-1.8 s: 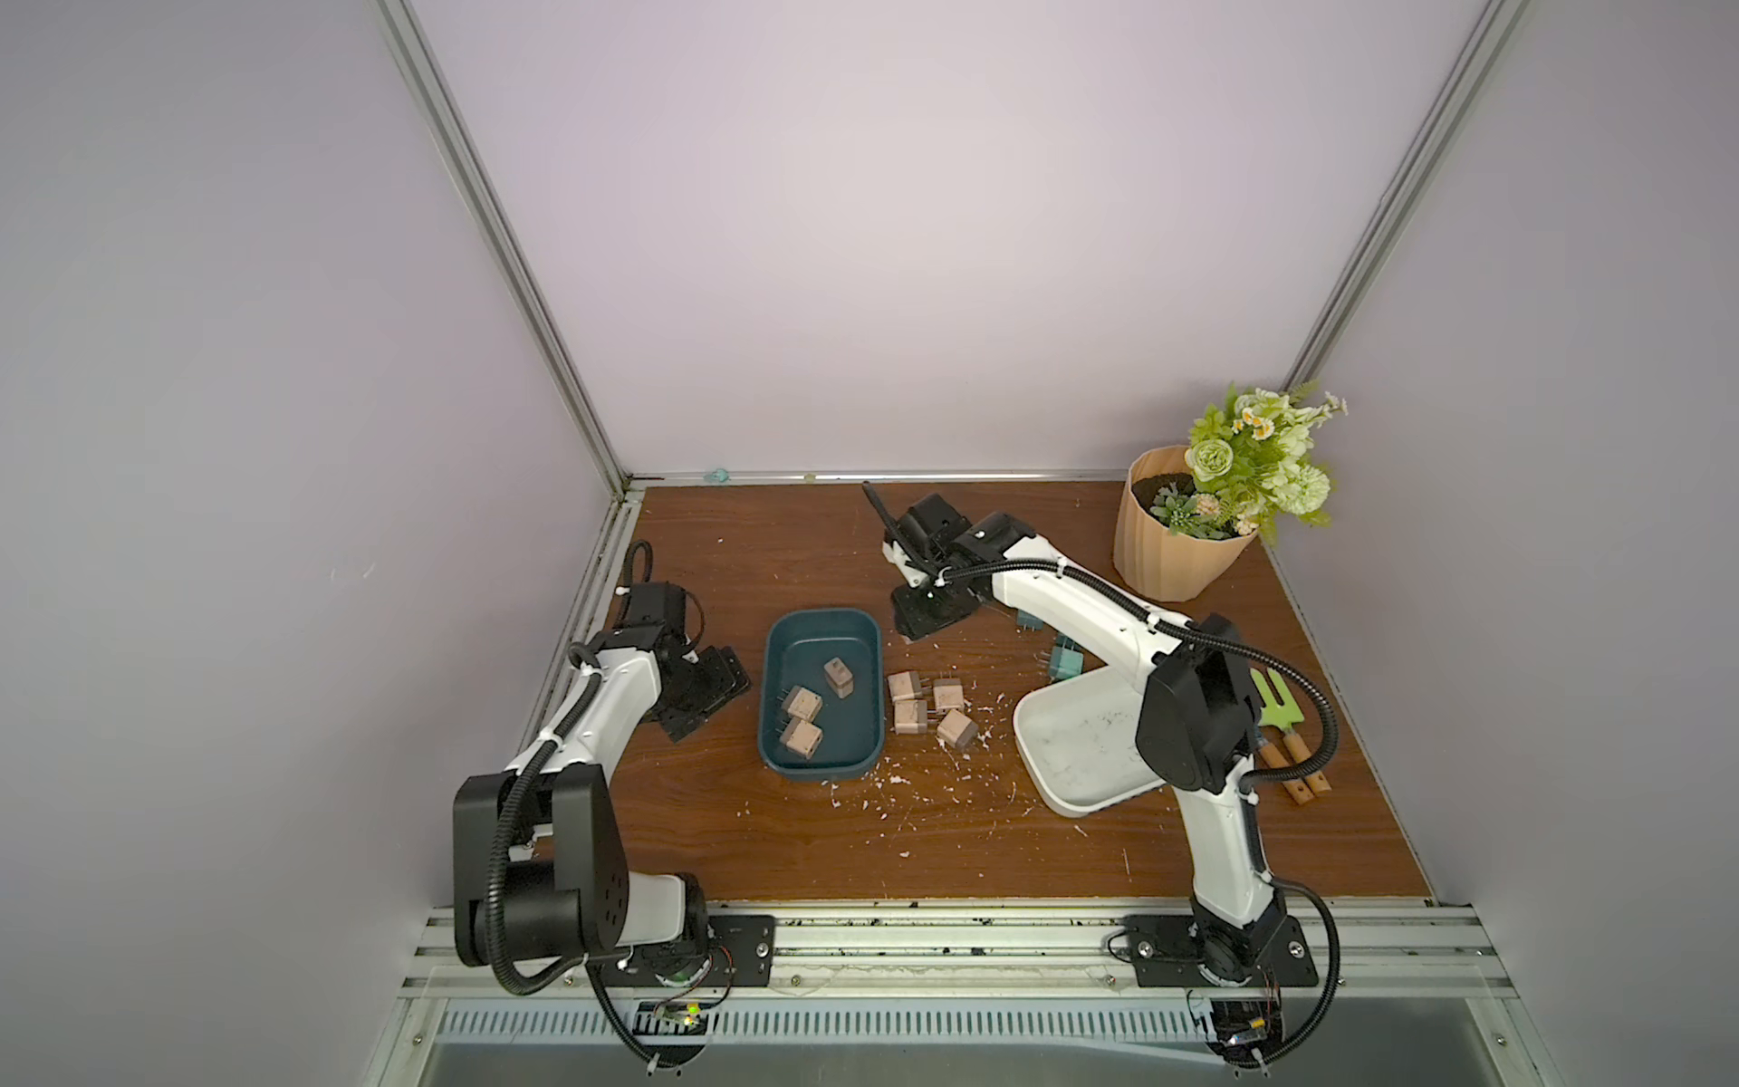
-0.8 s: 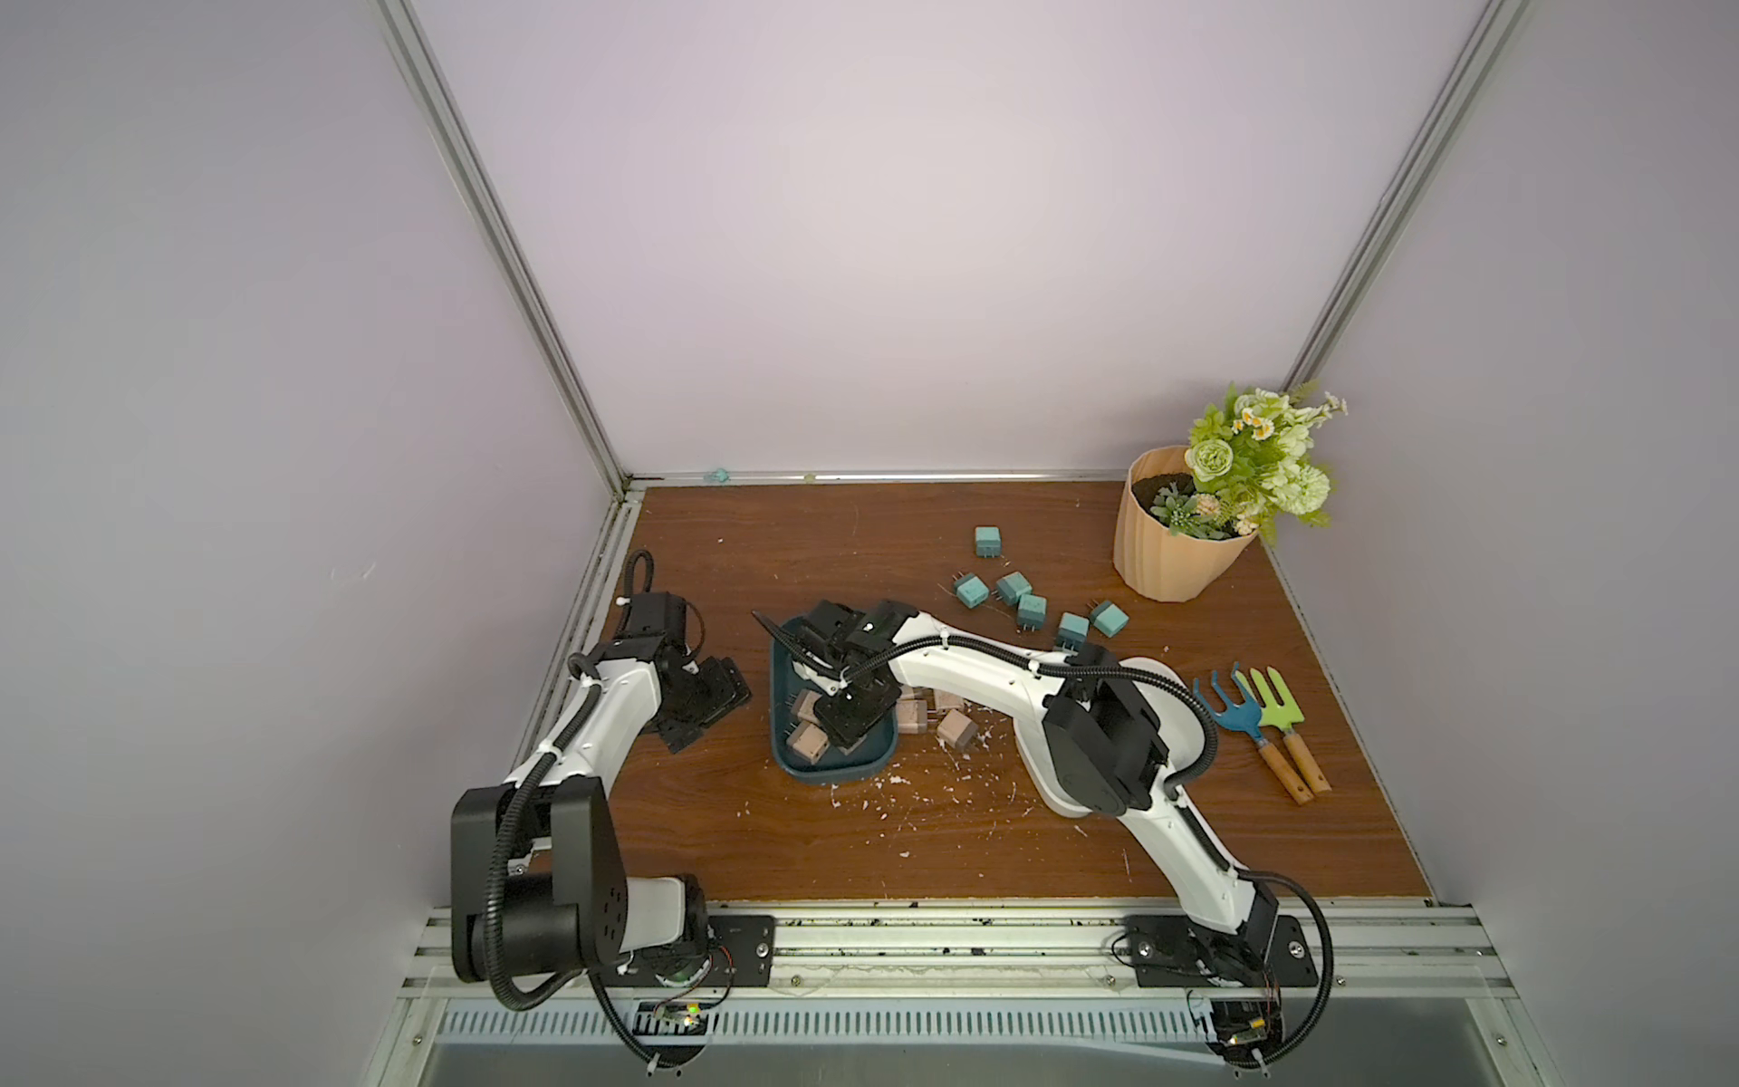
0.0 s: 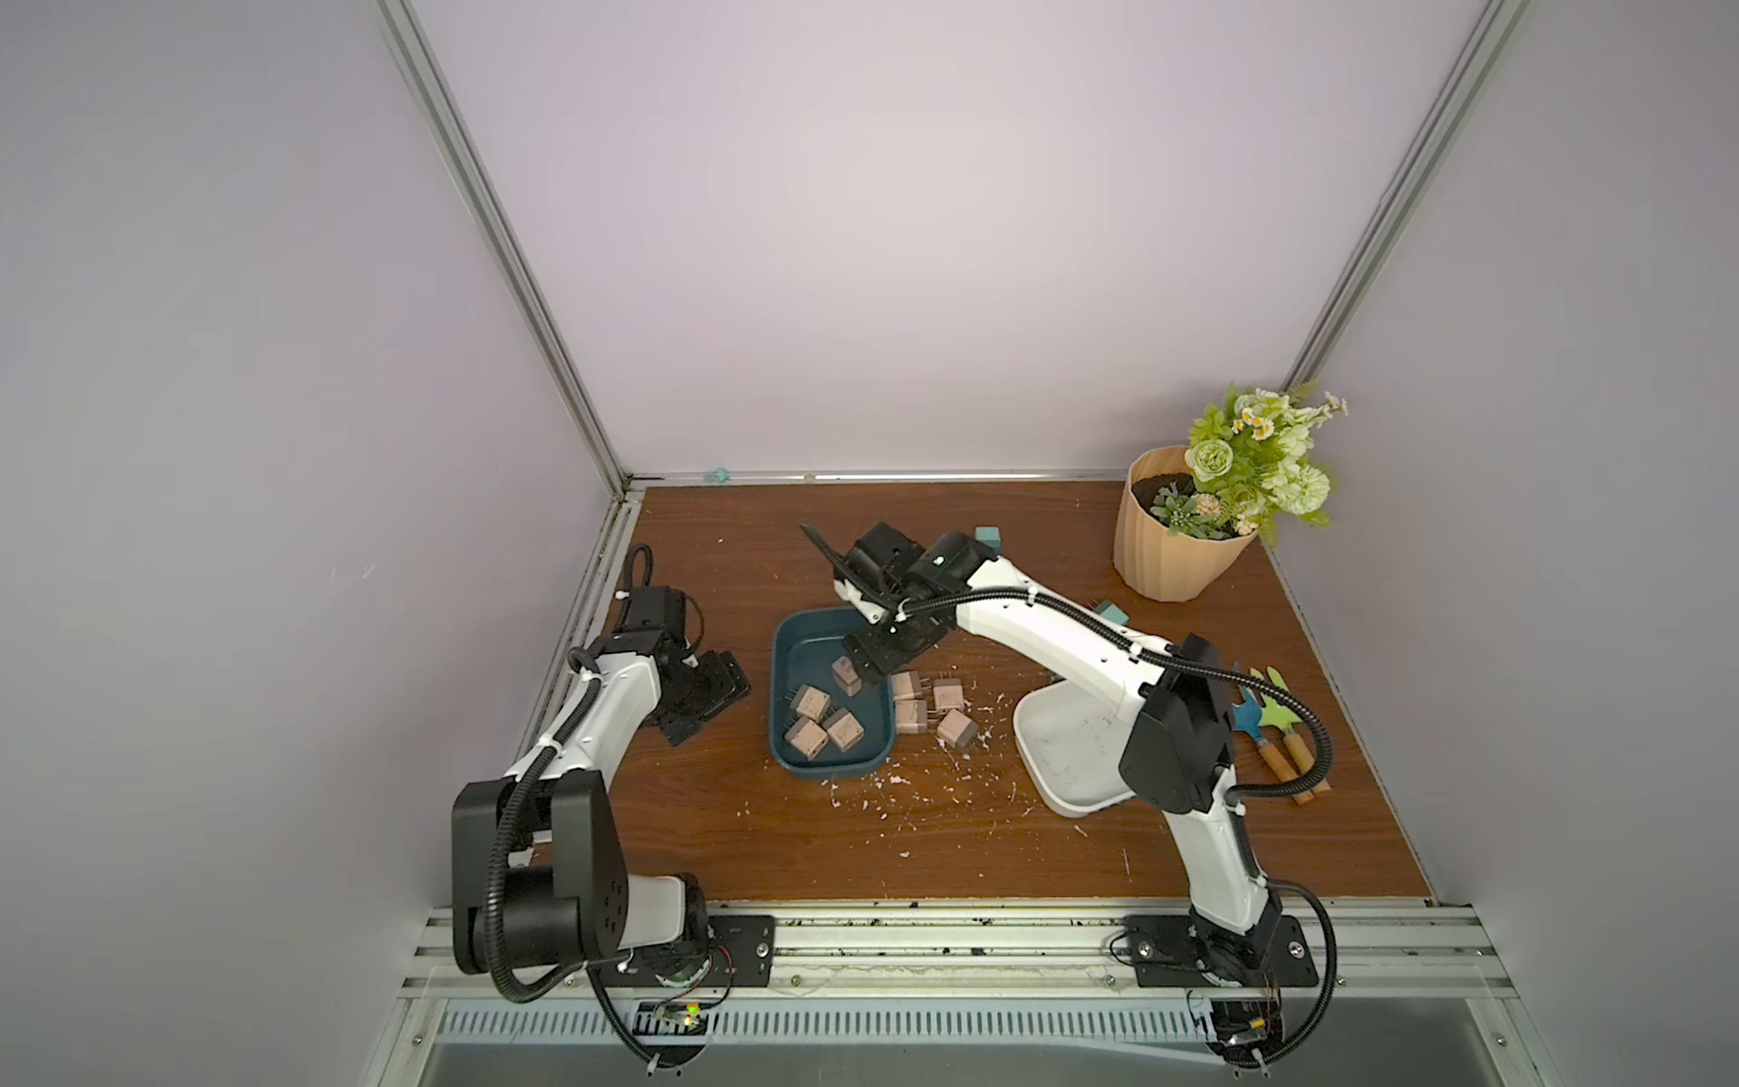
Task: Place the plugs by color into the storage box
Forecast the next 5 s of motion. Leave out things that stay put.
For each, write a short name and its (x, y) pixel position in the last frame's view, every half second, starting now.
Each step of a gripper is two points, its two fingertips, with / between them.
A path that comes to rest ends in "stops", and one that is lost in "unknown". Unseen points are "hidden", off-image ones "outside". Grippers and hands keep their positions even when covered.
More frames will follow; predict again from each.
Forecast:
pink plug: (905, 688) (905, 688) (905, 688) (904, 688) (899, 690) (905, 688) (905, 688) (915, 705) (925, 723) stops
pink plug: (910, 715) (910, 715) (910, 715) (910, 715) (910, 715) (962, 712) stops
pink plug: (948, 696) (948, 696) (948, 696) (949, 696) (951, 698) (995, 704) stops
robot's right gripper: (864, 678)/(904, 651) (912, 674)/(955, 650) (911, 688)/(952, 665) (897, 681)/(937, 659) (892, 711)/(932, 683) (943, 699)/(985, 672) (917, 651)/(959, 627) (902, 675)/(943, 649) (911, 708)/(953, 678) (912, 737)/(957, 718) (910, 751)/(950, 734)

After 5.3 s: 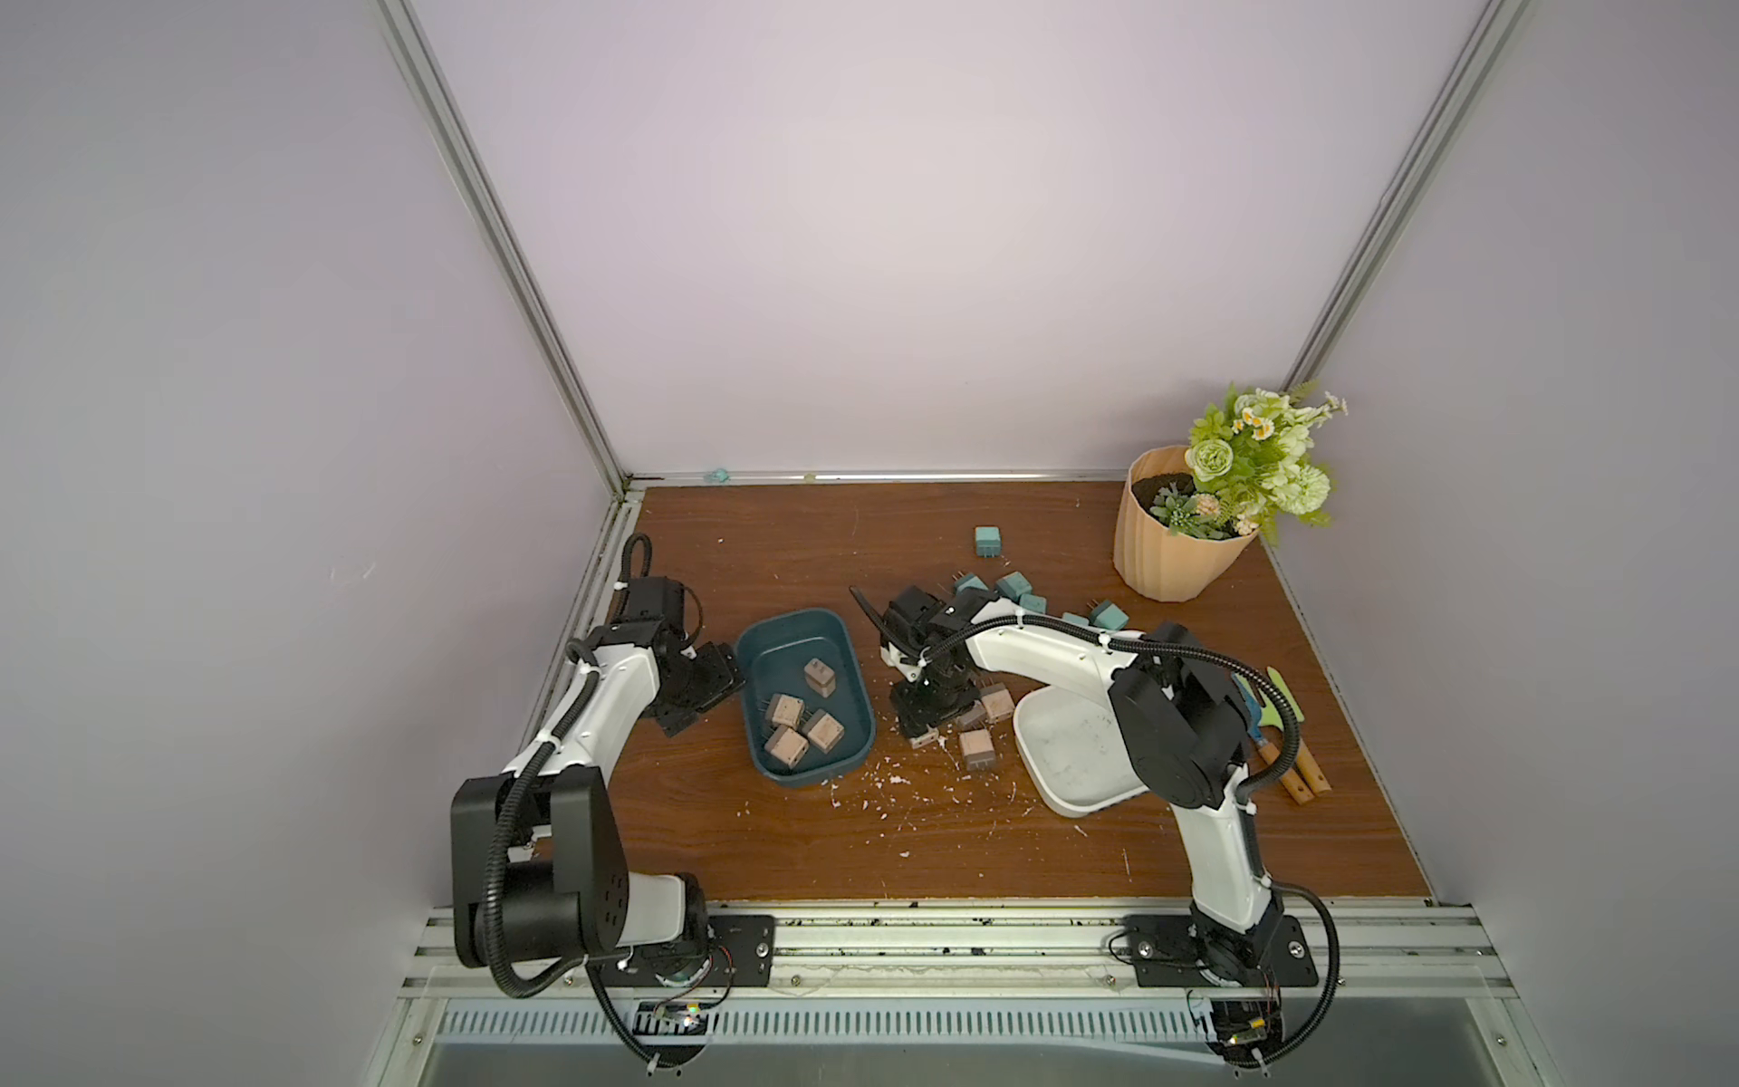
pink plug: (924, 731) (913, 701) hidden hidden hidden hidden (796, 669) stops
pink plug: (978, 747) (978, 747) (978, 747) (978, 747) (978, 747) (978, 747) (978, 747) (978, 747) (980, 750) (972, 733) (927, 691)
robot's left gripper: (700, 713)/(744, 680) (705, 707)/(747, 675) (696, 678)/(739, 645) (694, 694)/(738, 660) (694, 696)/(737, 662) (694, 699)/(738, 665) (695, 698)/(739, 665) (699, 706)/(743, 674) (700, 705)/(743, 673) (723, 699)/(766, 673) (765, 687)/(805, 665)
robot's right gripper: (908, 739)/(935, 727) (902, 710)/(925, 698) (823, 660)/(846, 647) (795, 664)/(817, 651) (785, 683)/(806, 668) (780, 674)/(818, 646) (900, 684)/(949, 657) (951, 751)/(1001, 729) (956, 754)/(994, 739) (956, 749)/(981, 738) (914, 690)/(939, 680)

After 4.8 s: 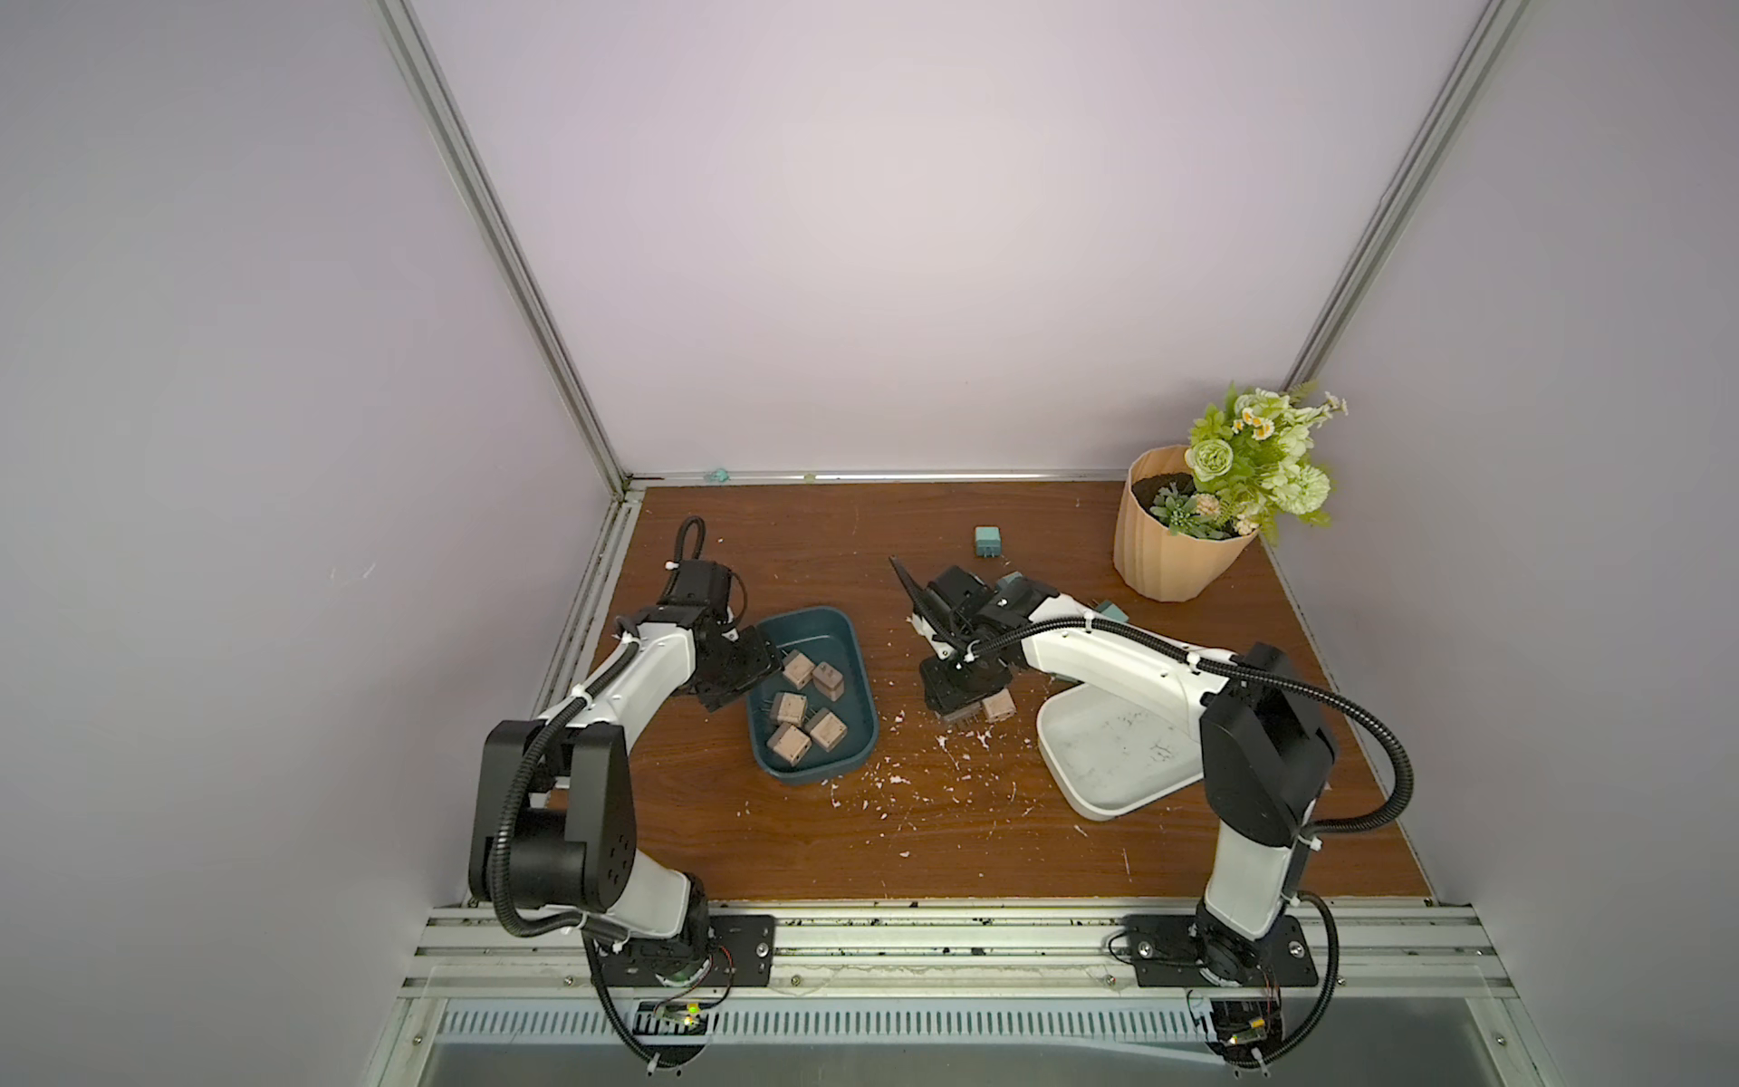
pink plug: (959, 704) (878, 671) (840, 709) (831, 714) stops
robot's left gripper: (744, 690)/(784, 665) (767, 672)/(807, 651) (691, 698)/(733, 670) (693, 724)/(736, 695) (693, 723)/(736, 694) (693, 722)/(740, 689) (692, 722)/(748, 683) stops
robot's right gripper: (933, 711)/(957, 701) (854, 683)/(878, 670) (821, 736)/(843, 719) (811, 730)/(843, 704) (867, 685)/(909, 660) (937, 686)/(981, 665) (937, 705)/(978, 685) (944, 707)/(970, 694) (879, 661)/(913, 641) (946, 721)/(986, 697) (952, 711)/(975, 697)

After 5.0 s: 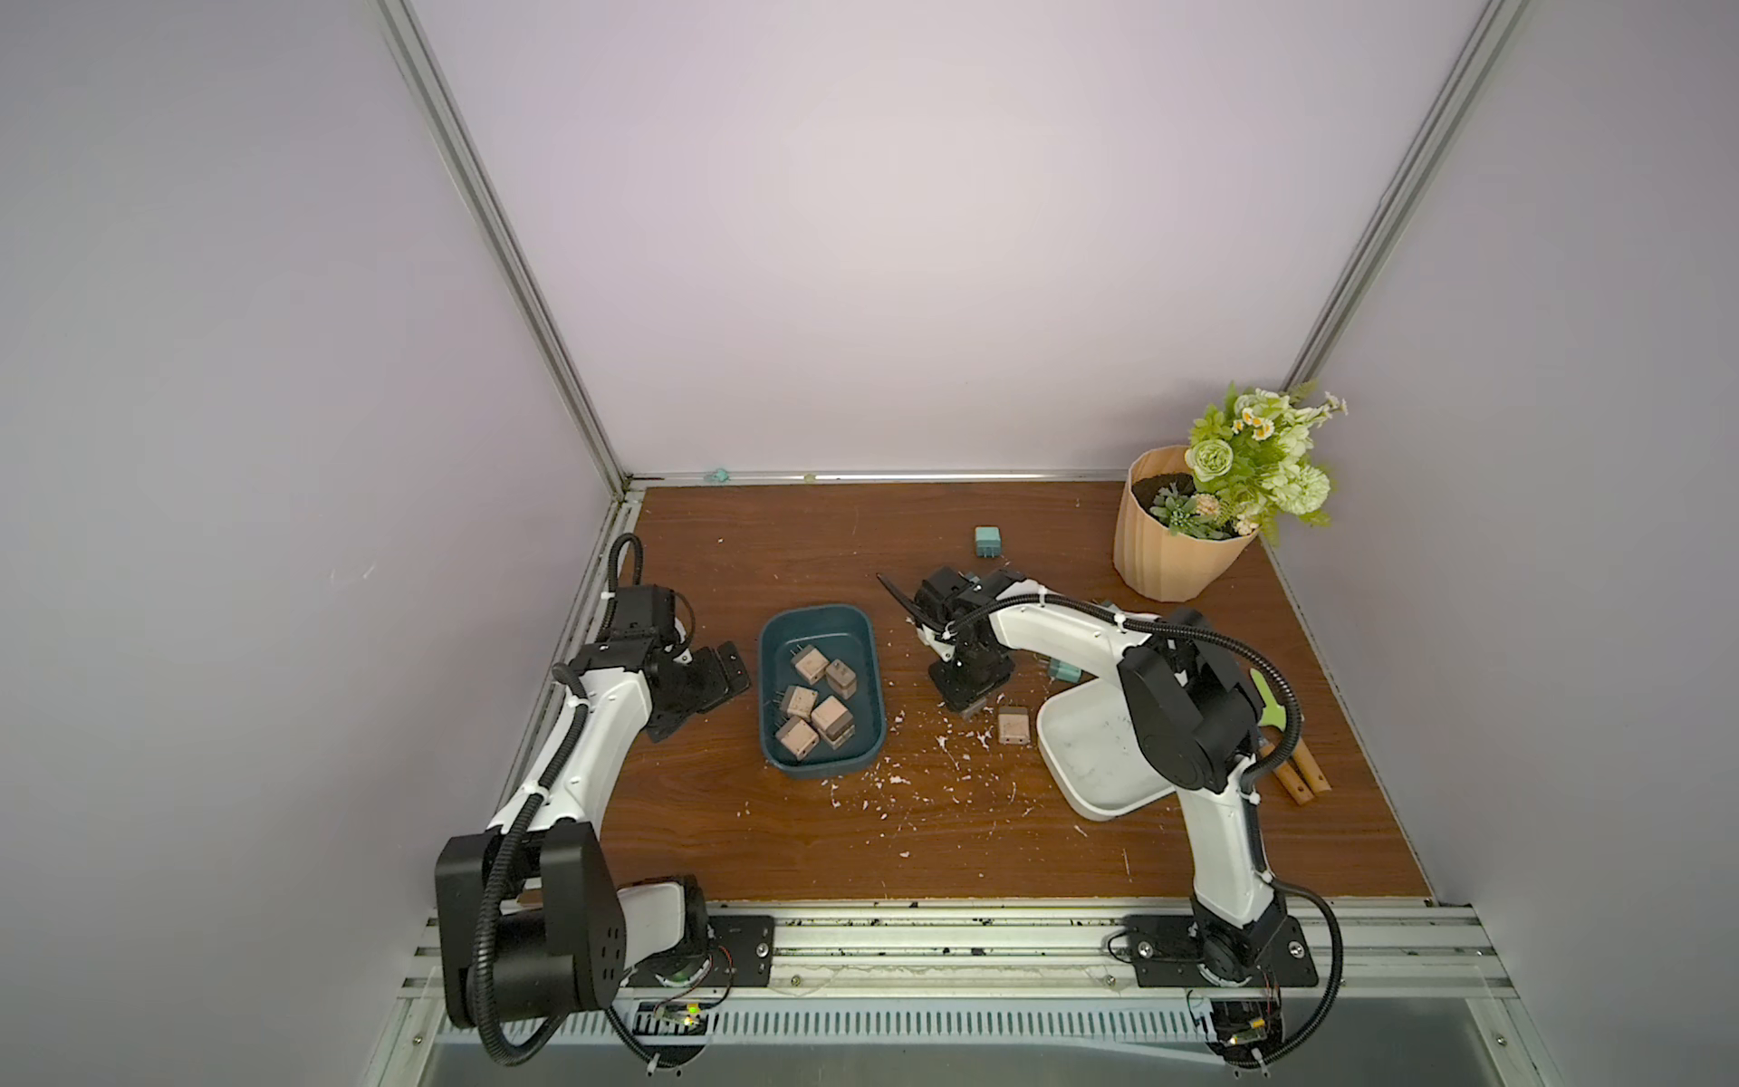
teal storage box: (821, 690) (821, 690) (823, 690) (864, 693) stops
pink plug: (840, 677) (840, 677) (840, 677) (883, 682) stops
pink plug: (799, 701) (799, 701) (802, 701) (842, 699) stops
pink plug: (796, 736) (796, 736) (799, 736) (835, 734) stops
pink plug: (837, 728) (837, 728) (840, 728) (873, 733) stops
pink plug: (810, 663) (810, 663) (812, 666) (851, 663) stops
pink plug: (973, 698) hidden hidden hidden hidden hidden hidden (886, 655) stops
pink plug: (829, 717) (829, 717) (831, 717) (865, 717) stops
robot's left gripper: (690, 713)/(747, 676) (696, 711)/(753, 675) (777, 681)/(833, 660) (822, 673)/(874, 654) (768, 665)/(824, 638) (763, 690)/(820, 662) stops
robot's right gripper: (952, 711)/(975, 697) (905, 652)/(928, 639) (879, 640)/(903, 627) (914, 651)/(938, 639) (889, 633)/(912, 622) (883, 666)/(905, 654) (875, 676)/(906, 658) (909, 652)/(954, 631) (969, 741)/(1018, 728) (996, 734)/(1047, 728) (987, 747)/(1036, 741)

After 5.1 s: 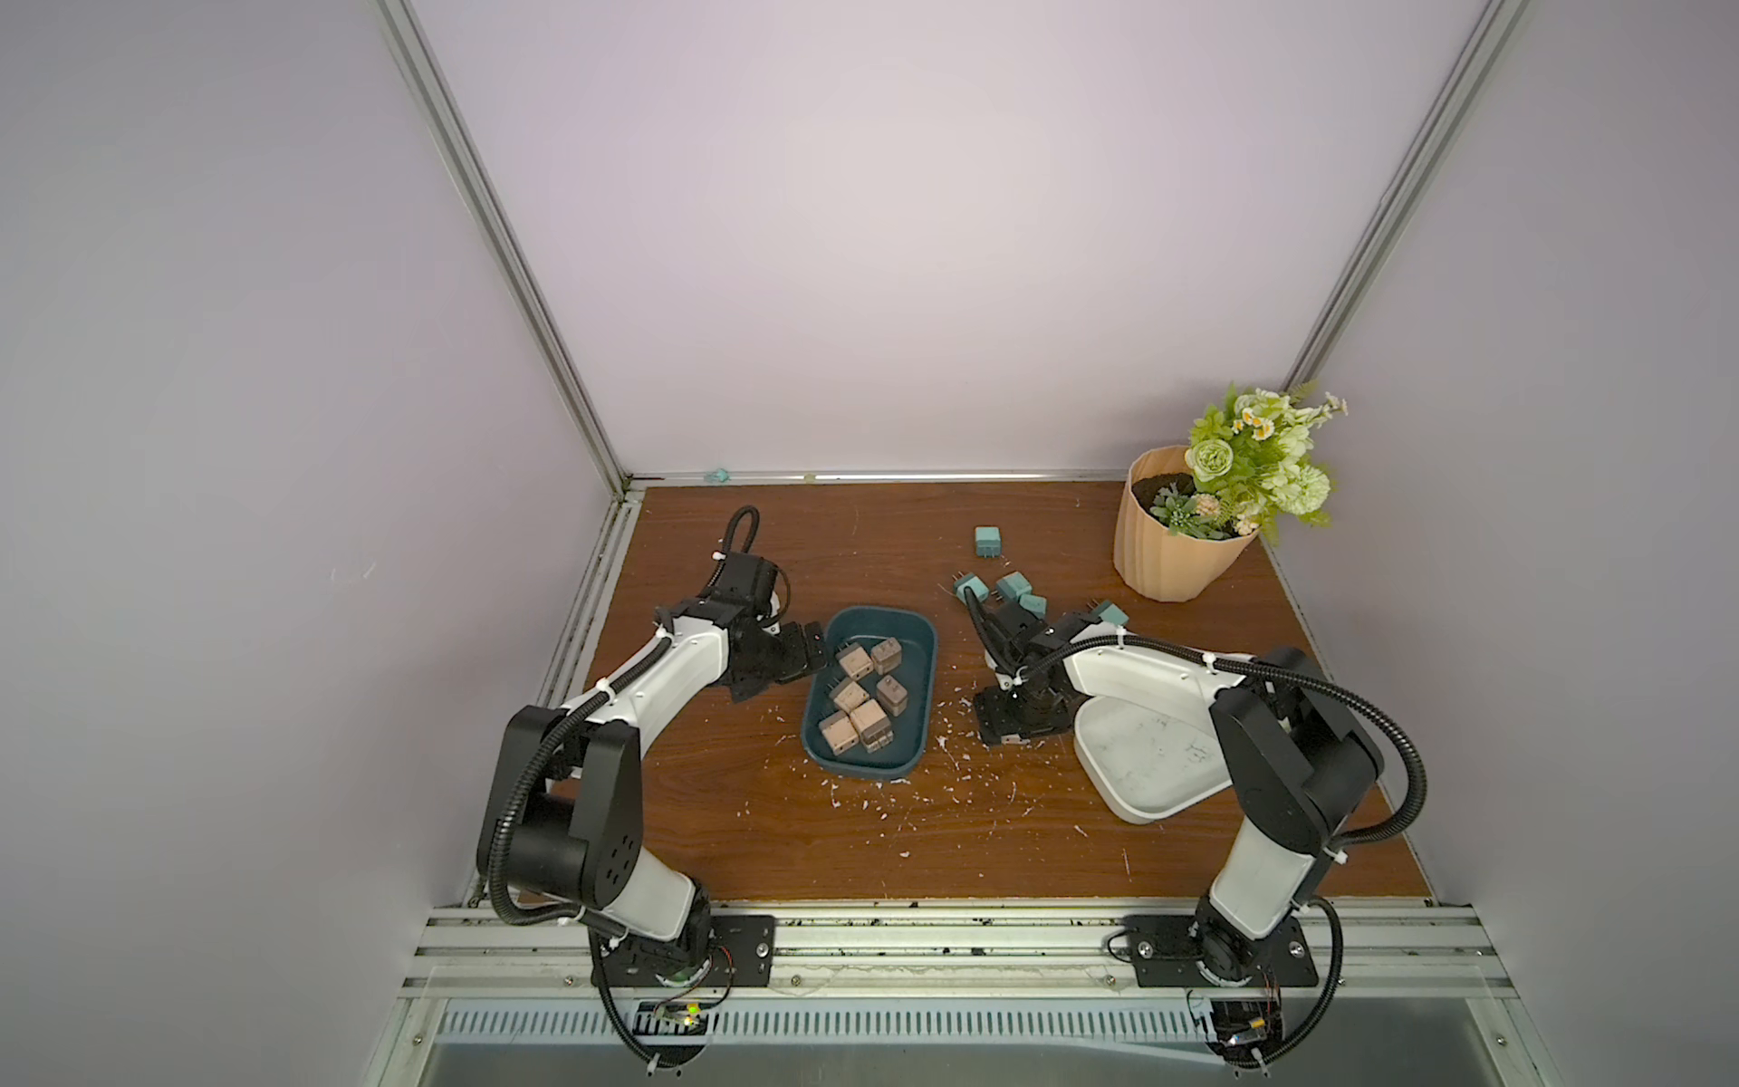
teal storage box: (869, 693) (869, 693) (869, 693) (869, 693) (869, 693) (869, 693) (869, 693) (865, 689) (848, 678) (829, 671) (829, 671)
pink plug: (891, 693) (891, 693) (891, 693) hidden hidden hidden (891, 693) (887, 689) (867, 675) (842, 663) (842, 663)
pink plug: (848, 696) (848, 696) (848, 696) (848, 696) (848, 696) (848, 696) (848, 696) (843, 694) (825, 690) (804, 690) (804, 690)
pink plug: (875, 734) (875, 734) (875, 734) (875, 734) (875, 734) (875, 734) (875, 734) (873, 730) (862, 719) (848, 707) (848, 707)
pink plug: (853, 663) (853, 663) (853, 663) hidden hidden hidden (854, 663) (849, 660) (822, 656) (791, 658) (791, 658)
pink plug: (886, 655) hidden hidden hidden hidden hidden (886, 655) (880, 652) (853, 643) (818, 636) (818, 636)
pink plug: (1013, 728) hidden hidden hidden hidden (886, 723) (886, 723) (885, 720) (879, 714) stops
pink plug: (867, 717) (867, 717) (867, 717) hidden hidden hidden (867, 717) (864, 714) (851, 704) (837, 696) (837, 696)
robot's left gripper: (772, 681)/(829, 658) (772, 682)/(828, 659) (766, 681)/(823, 657) (756, 685)/(816, 661) (757, 685)/(816, 661) (758, 687)/(817, 663) (785, 672)/(843, 652) (792, 663)/(847, 644) (749, 669)/(803, 645) (715, 671)/(769, 641) (716, 670)/(770, 638)
robot's right gripper: (985, 742)/(1030, 736) (977, 710)/(1003, 705) (886, 695)/(911, 684) (876, 741)/(900, 725) (873, 751)/(906, 726) (850, 695)/(895, 668) (934, 658)/(983, 646) (946, 667)/(996, 656) (966, 655)/(1017, 648) (1034, 660)/(1086, 662) (1078, 696)/(1123, 707)

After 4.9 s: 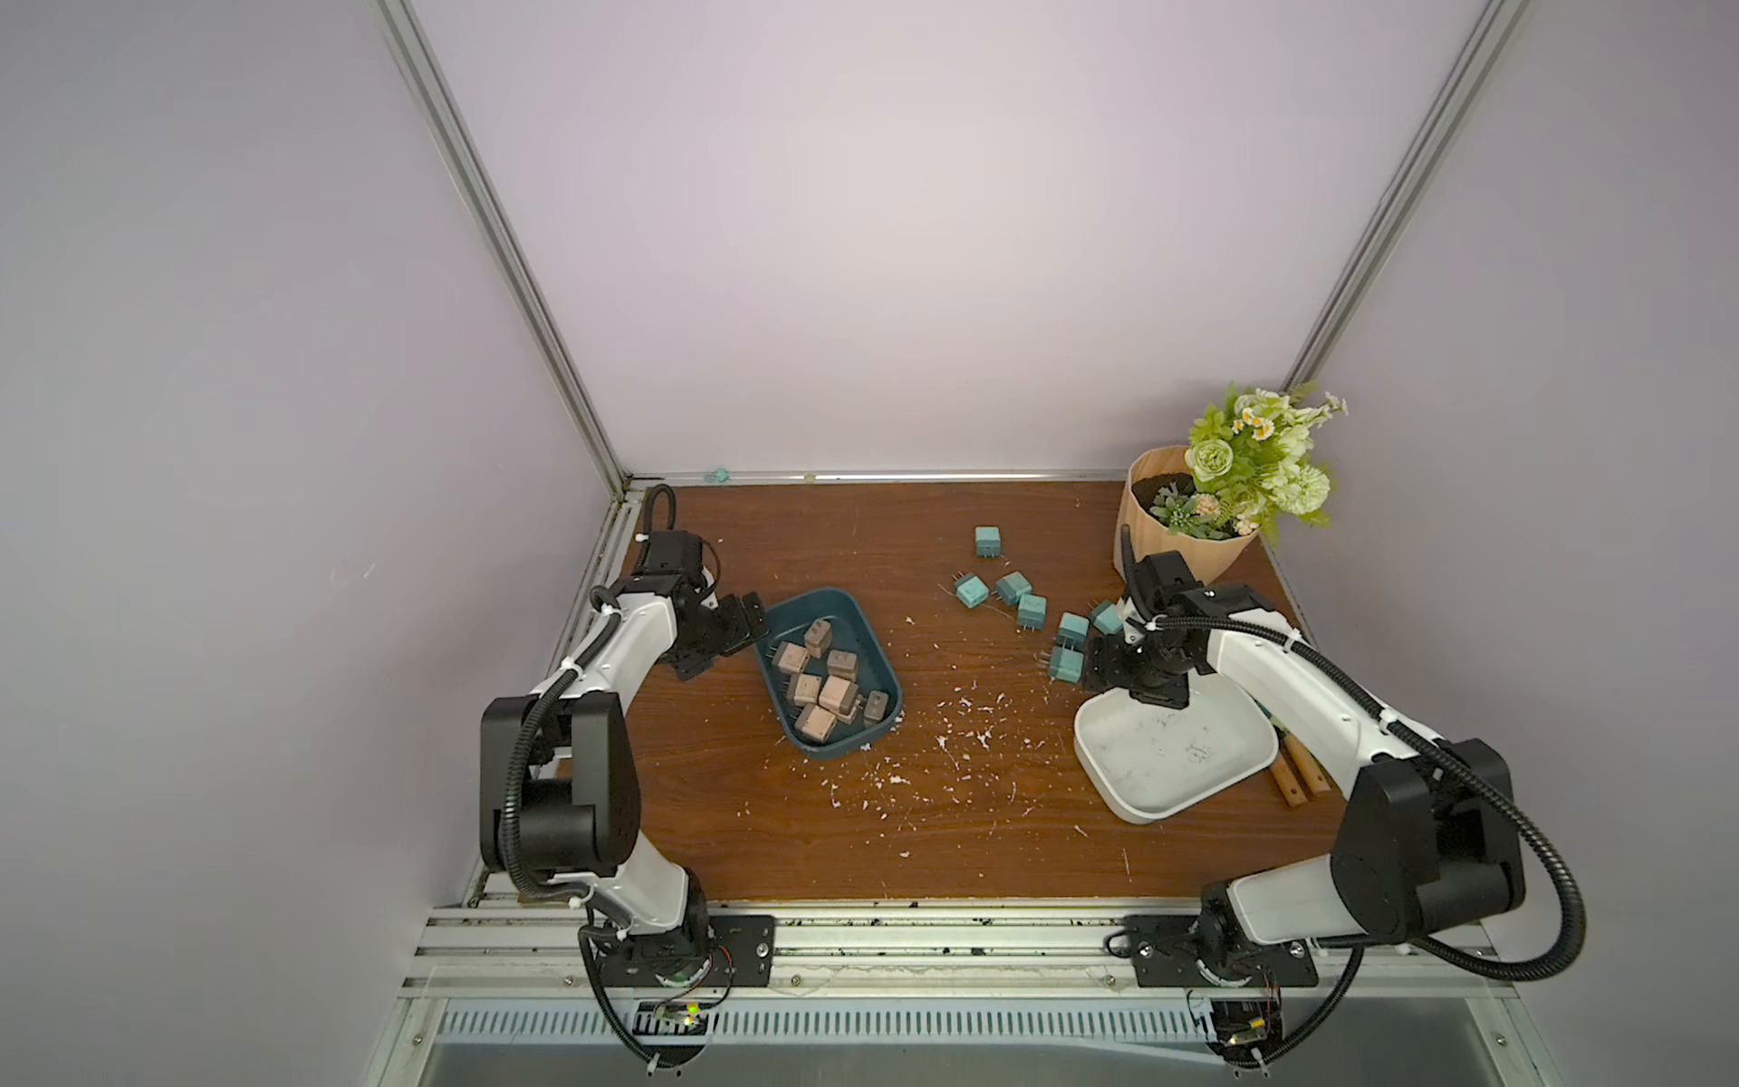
teal storage box: (829, 671) (829, 671) (829, 671) (829, 671) (829, 671) (829, 671) (829, 671) (814, 677) (799, 684) (788, 685) (744, 685)
white storage box: (1174, 739) (1166, 715) (1163, 677) (1122, 647) (1067, 662) (1012, 678) (986, 685) (983, 686) (979, 687) (916, 704) (894, 709)
pink plug: (842, 663) (842, 663) (842, 663) (842, 663) (842, 663) (842, 663) (842, 663) (831, 673) (820, 683) (810, 682) (766, 677)
pink plug: (804, 690) (804, 690) (804, 690) (804, 690) (804, 690) (804, 690) (804, 690) (791, 693) (777, 695) (764, 698) (726, 701)
pink plug: (815, 723) (815, 723) (815, 723) (815, 723) (815, 723) (815, 723) (815, 723) (797, 728) (778, 733) (769, 736) (734, 736)
pink plug: (848, 707) (848, 707) (848, 707) (848, 707) (848, 707) (848, 707) (848, 707) (830, 715) (813, 724) (804, 723) (769, 720)
pink plug: (791, 658) (791, 658) (791, 658) (791, 658) hidden hidden (791, 658) (785, 659) (778, 660) (766, 663) (723, 669)
pink plug: (818, 636) (818, 636) (818, 636) (818, 636) (818, 636) (818, 636) (818, 636) (813, 642) (808, 648) (796, 649) (747, 647)
pink plug: (875, 707) (875, 707) (875, 707) (875, 707) (875, 707) (875, 707) (875, 707) (855, 719) (835, 731) (826, 731) (793, 720)
pink plug: (837, 696) (837, 696) (837, 696) (837, 696) (837, 696) (837, 696) (837, 696) (821, 703) (805, 711) (793, 712) (758, 709)
teal plug: (1109, 620) hidden (1079, 601) hidden hidden hidden hidden hidden hidden hidden hidden
robot's left gripper: (716, 658)/(770, 627) (715, 680)/(770, 648) (715, 691)/(770, 658) (717, 690)/(772, 658) (719, 686)/(774, 654) (736, 687)/(793, 657) (754, 718)/(813, 690) (700, 752)/(763, 725) (683, 721)/(745, 687) (678, 708)/(739, 680) (633, 718)/(697, 690)
robot's right gripper: (1083, 689)/(1134, 701) (1072, 690)/(1097, 698) (1099, 709)/(1106, 711) (1080, 683)/(1085, 684) (972, 727)/(976, 726) (950, 738)/(992, 718) (999, 643)/(1045, 638) (990, 654)/(1033, 650) (991, 666)/(1028, 661) (931, 689)/(968, 687) (915, 687)/(963, 681)

